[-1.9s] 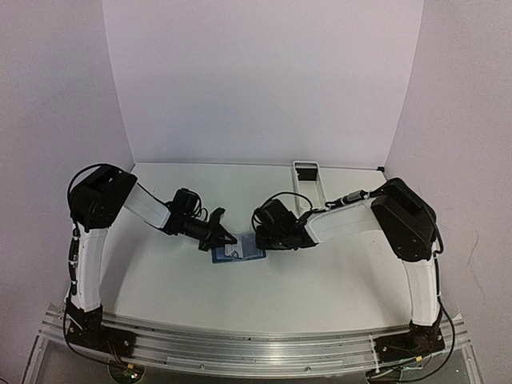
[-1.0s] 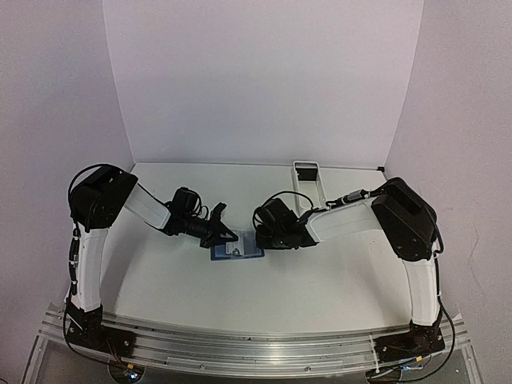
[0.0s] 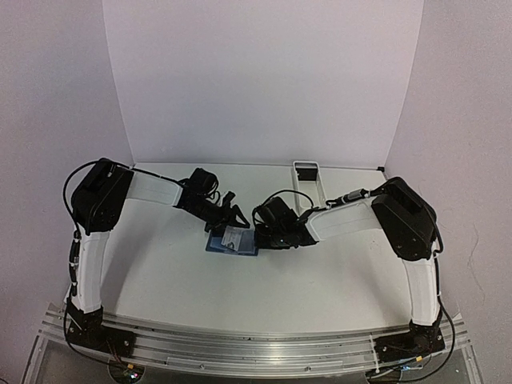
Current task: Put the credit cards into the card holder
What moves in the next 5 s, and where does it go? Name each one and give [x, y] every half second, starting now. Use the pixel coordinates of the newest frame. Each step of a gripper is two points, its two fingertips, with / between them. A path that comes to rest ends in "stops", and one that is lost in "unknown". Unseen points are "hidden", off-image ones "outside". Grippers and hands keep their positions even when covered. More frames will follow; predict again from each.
white patterned credit card: [232, 238] [230, 238] [229, 240] [228, 240] [227, 241] [233, 241] [239, 241] stops
robot's left gripper: [235, 235]/[248, 227] [228, 234]/[251, 229] [221, 234]/[247, 232] [217, 240]/[241, 237] [218, 239]/[242, 237] [223, 241]/[246, 240] [231, 241]/[253, 242] [234, 237]/[255, 239] [198, 220]/[220, 215] [209, 239]/[228, 232] [233, 239]/[243, 238]

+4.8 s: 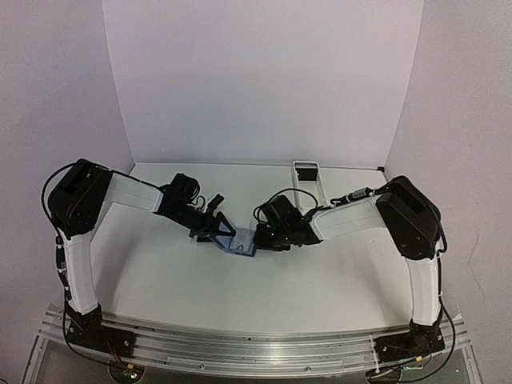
blue card holder: [234, 238] [241, 240] stops
robot's left gripper: [223, 240]/[235, 234] [240, 238]/[248, 239] [239, 242]/[243, 243] [237, 244]/[241, 246] [237, 244]/[240, 246] [239, 244]/[242, 246] [239, 243]/[243, 243] [242, 241]/[246, 240] [244, 241]/[244, 241] stops
robot's right gripper: [254, 241]/[263, 242] [253, 239]/[261, 240] [263, 212]/[272, 214] [283, 235]/[284, 236] [269, 243]/[269, 243] [258, 239]/[258, 239] [257, 240]/[257, 240] [255, 240]/[255, 240] [255, 240]/[255, 240] [255, 237]/[256, 238] [248, 232]/[248, 232]

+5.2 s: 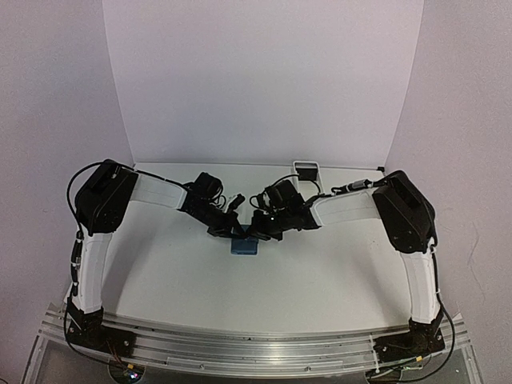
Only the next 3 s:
robot's left gripper: [244, 237]/[244, 237] [243, 237]/[243, 237] [244, 237]/[245, 237] [245, 236]/[245, 236] [243, 233]/[248, 234] [212, 197]/[226, 197] [137, 200]/[163, 200]
robot's right gripper: [247, 233]/[247, 233] [246, 234]/[246, 234] [248, 238]/[248, 238] [248, 237]/[248, 237] [249, 213]/[249, 213] [287, 189]/[296, 194] [375, 199]/[399, 207]

